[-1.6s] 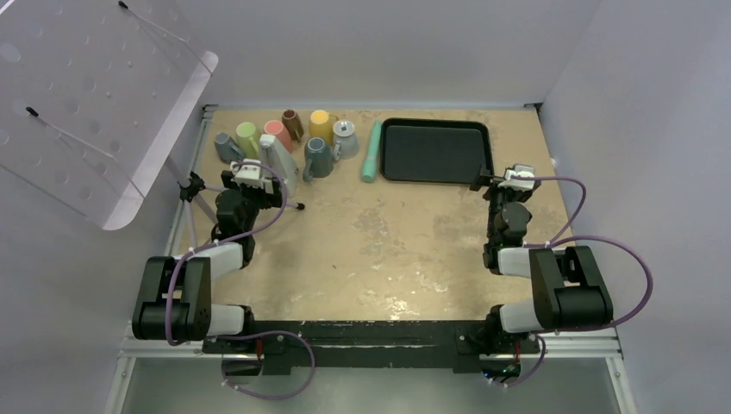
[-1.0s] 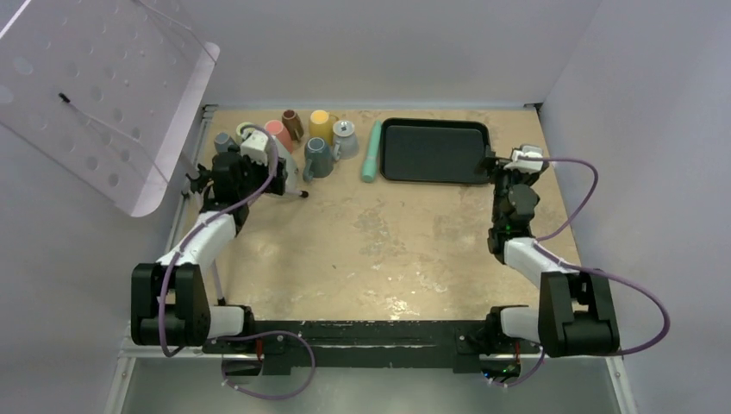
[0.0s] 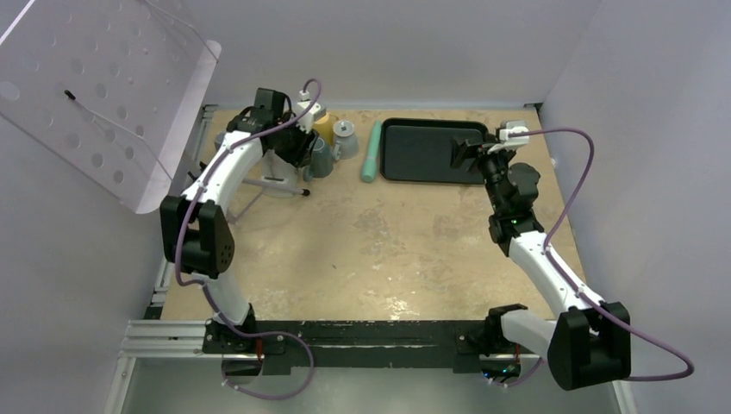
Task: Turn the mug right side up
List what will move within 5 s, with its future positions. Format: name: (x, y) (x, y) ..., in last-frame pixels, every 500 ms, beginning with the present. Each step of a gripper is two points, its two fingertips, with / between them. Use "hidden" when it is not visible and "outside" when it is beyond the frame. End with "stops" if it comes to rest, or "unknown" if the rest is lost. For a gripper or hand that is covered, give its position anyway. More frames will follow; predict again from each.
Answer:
dark blue-gray mug: (319, 158) (319, 158) (320, 158) (325, 152) (339, 135) (345, 134) (341, 145) (336, 156) (335, 166) (342, 178) (349, 188)
robot's left gripper: (300, 155)/(311, 163) (302, 165)/(312, 171) (307, 170)/(313, 173) (314, 171)/(317, 172) (336, 143)/(338, 143) (348, 141)/(350, 139) (344, 149)/(345, 148) (336, 169)/(338, 169) (321, 179)/(322, 181) (319, 191)/(318, 193) (334, 190)/(332, 191)
robot's right gripper: (452, 137)/(485, 133) (450, 139)/(483, 137) (450, 139)/(482, 137) (426, 136)/(458, 133) (376, 150)/(393, 151) (355, 136)/(364, 138) (360, 135)/(370, 138) (370, 146)/(388, 148) (394, 129)/(419, 132) (394, 116)/(419, 118) (356, 138)/(381, 134)

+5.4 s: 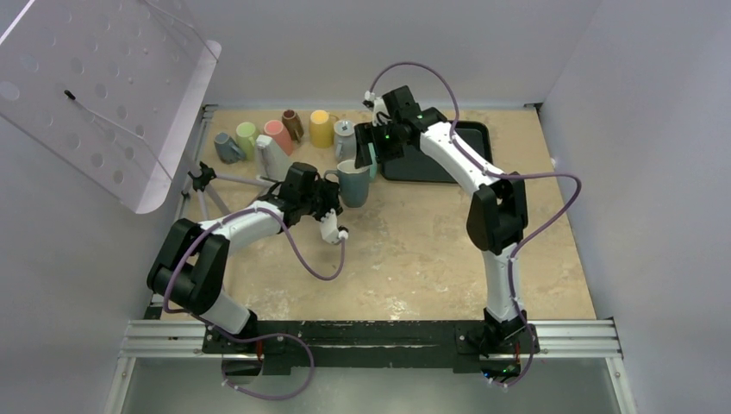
dark blue-gray mug: (353, 183) (355, 190) (383, 155) (412, 120) (472, 111) (477, 118) (476, 122) stops
robot's left gripper: (338, 185)/(336, 186) (340, 187)/(338, 188) (350, 164)/(333, 182) (340, 137)/(329, 166) (322, 141)/(338, 170) (317, 155)/(340, 167) (320, 150)/(344, 159) (319, 153)/(342, 161) (330, 153)/(346, 158) (340, 154)/(341, 154) (343, 152)/(344, 152)
robot's right gripper: (356, 167)/(376, 162) (360, 182)/(362, 182) (373, 177)/(376, 176) (425, 124)/(428, 124) (487, 112)/(490, 113) (490, 121)/(493, 122) (488, 124)/(491, 125) (483, 125)/(492, 127) (481, 118)/(500, 122) (486, 103)/(507, 107) (404, 132)/(425, 134)

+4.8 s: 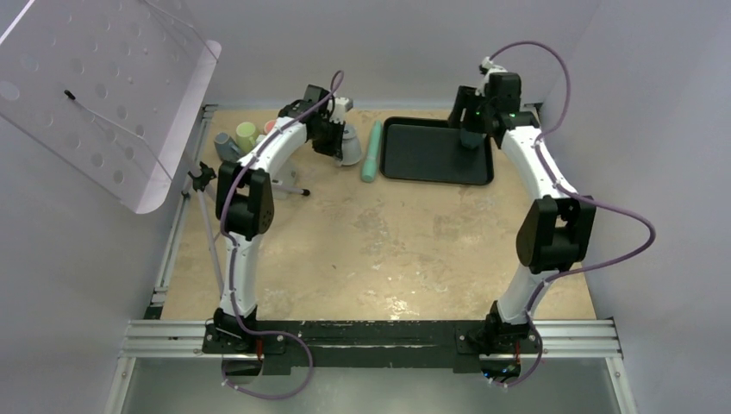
light gray footed mug: (348, 144) (360, 135) (369, 138) (390, 134) (453, 133) (474, 152) (478, 159) stops
yellow mug: hidden hidden hidden hidden (321, 127) (321, 127) (321, 127) (323, 129) (324, 132) (331, 138) (331, 167)
robot's left gripper: (340, 157)/(341, 157) (351, 149)/(352, 149) (364, 154)/(365, 154) (362, 165)/(374, 157) (339, 166)/(362, 169) (332, 166)/(355, 173) (319, 157)/(343, 170) (309, 116)/(337, 126) (308, 120)/(335, 128) (322, 120)/(339, 129) (327, 154)/(334, 170)
robot's right gripper: (448, 120)/(469, 123) (377, 159)/(392, 166) (375, 138)/(381, 147) (380, 140)/(380, 140) (452, 125)/(453, 124) (471, 163)/(472, 162) (470, 164)/(475, 160) (469, 156)/(490, 143) (481, 125)/(508, 114) (482, 127)/(508, 116) (477, 141)/(503, 130)

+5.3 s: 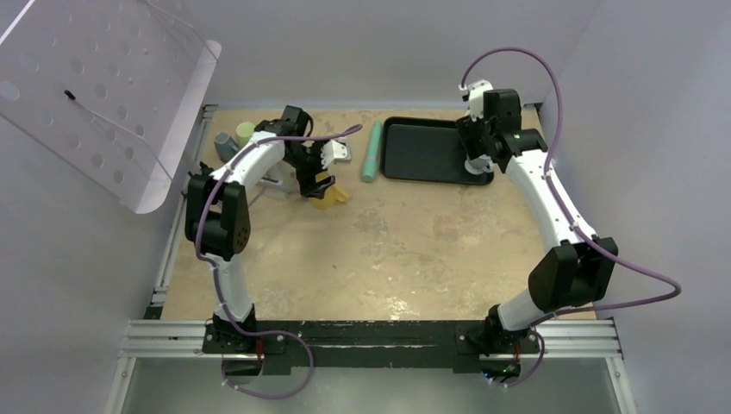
yellow mug: (328, 193) (327, 193) (327, 192) (324, 190) (330, 178) (350, 164) (370, 153) (391, 141) (433, 146) (452, 156) (451, 156)
robot's left gripper: (321, 171)/(324, 197) (338, 160)/(339, 187) (345, 175)/(340, 198) (340, 192)/(340, 194) (344, 177)/(345, 181) (370, 139)/(373, 140) (380, 132)/(382, 131) (357, 117)/(380, 122) (312, 121)/(342, 135) (306, 129)/(334, 145) (298, 123)/(322, 135)
robot's right gripper: (476, 146)/(501, 134) (475, 151)/(500, 140) (472, 158)/(497, 146) (470, 162)/(495, 151) (462, 155)/(491, 146) (394, 157)/(414, 151) (372, 166)/(379, 164) (382, 142)/(384, 142) (425, 145)/(427, 145) (445, 161)/(449, 160) (443, 145)/(461, 139)

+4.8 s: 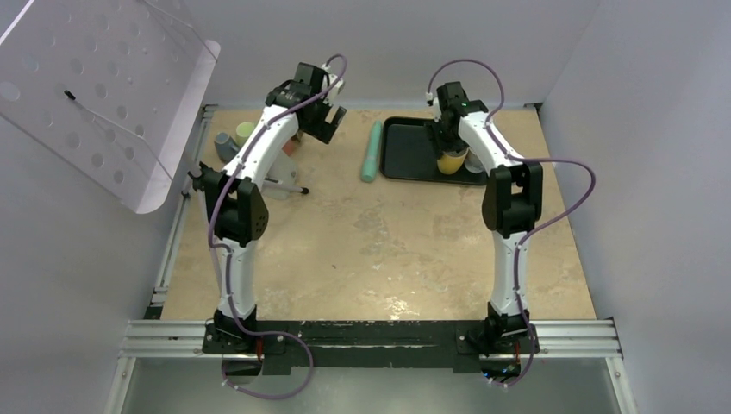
brown striped mug: (292, 125) (292, 125) (292, 125) hidden (294, 126) (296, 128) (302, 136) (310, 150) (312, 153) (313, 153) (324, 139)
robot's left gripper: (299, 123)/(326, 138) (294, 131)/(314, 136) (292, 137)/(312, 138) (304, 139)/(316, 138) (297, 109)/(321, 121) (286, 111)/(303, 130) (300, 129)/(313, 145) (304, 135)/(326, 151) (301, 153)/(325, 156) (308, 163)/(323, 163) (315, 161)/(316, 161)
robot's right gripper: (440, 156)/(457, 151) (445, 126)/(464, 121) (443, 144)/(461, 139) (450, 150)/(468, 144) (453, 152)/(472, 146) (453, 158)/(471, 153) stops

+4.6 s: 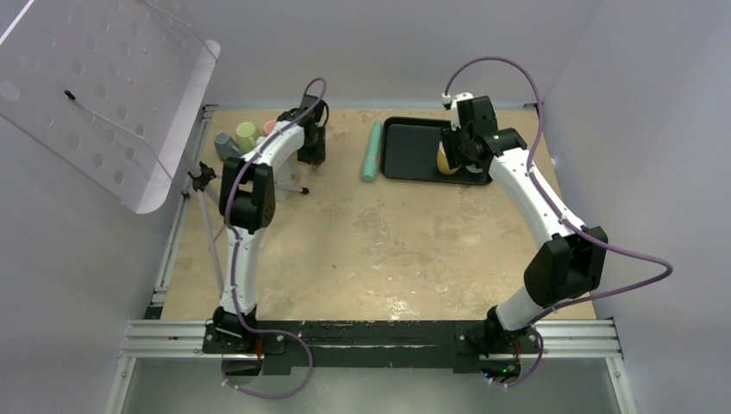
brown striped mug: (313, 151) (328, 134) (348, 119) (376, 107) (385, 112) (419, 110) (419, 149) stops
robot's left gripper: (311, 163)/(320, 162) (318, 163)/(320, 163) (346, 127)/(347, 126) (374, 127)/(374, 126) (373, 138)/(380, 134) (318, 130)/(346, 143) (295, 129)/(324, 146) (289, 133)/(317, 149) (285, 114)/(311, 130) (273, 125)/(299, 140) (285, 133)/(305, 143)
robot's right gripper: (455, 159)/(474, 152) (449, 159)/(468, 154) (398, 132)/(417, 131) (382, 119)/(391, 122) (383, 114)/(383, 114) (412, 96)/(413, 96) (411, 158)/(411, 158) (411, 160)/(414, 159) (402, 149)/(420, 141) (402, 132)/(422, 125) (403, 139)/(423, 131)

